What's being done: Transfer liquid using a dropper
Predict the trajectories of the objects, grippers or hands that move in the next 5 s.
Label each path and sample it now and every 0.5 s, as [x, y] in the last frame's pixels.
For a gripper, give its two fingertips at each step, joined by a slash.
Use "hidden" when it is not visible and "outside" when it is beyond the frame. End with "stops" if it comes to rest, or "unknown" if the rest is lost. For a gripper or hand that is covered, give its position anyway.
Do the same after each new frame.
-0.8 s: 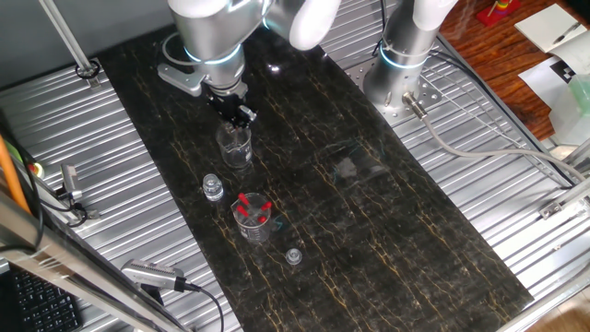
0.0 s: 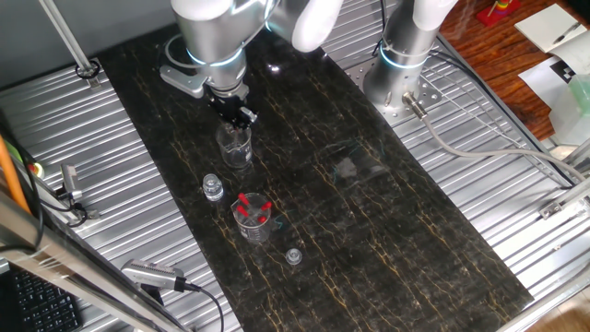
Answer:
glass dropper with red bulb: [237, 141] [237, 141] [237, 141] [236, 140] [237, 139] [237, 139] [237, 139] [235, 138] [233, 138] [234, 133] [236, 125]
gripper: [239, 131]/[237, 130] [239, 131]/[237, 129] [241, 131]/[235, 128] [240, 127]/[234, 124] [240, 126]/[234, 124] [242, 126]/[235, 123] [241, 126]/[235, 123] [238, 125]/[238, 124] [234, 125]/[234, 125] [232, 120]/[231, 120] [235, 108]/[234, 108]

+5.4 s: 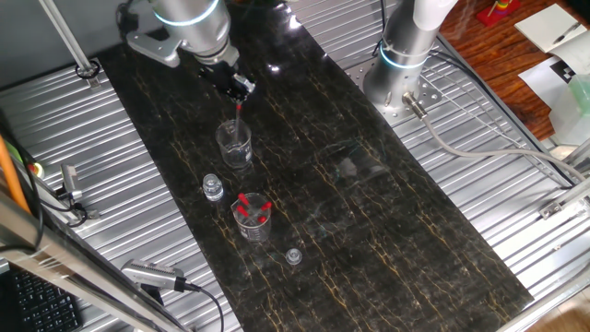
glass dropper with red bulb: [238, 119] [239, 137] [240, 156] [244, 172] [249, 188] [250, 197] [252, 205] [254, 212] [255, 216] stops
gripper: [238, 101]/[237, 101] [235, 114]/[235, 114] [240, 140]/[240, 140] [247, 158]/[247, 158] [251, 174]/[251, 173] [252, 186]/[252, 186] [253, 191]/[252, 191] [254, 195]/[253, 194] [254, 199]/[254, 199] stops

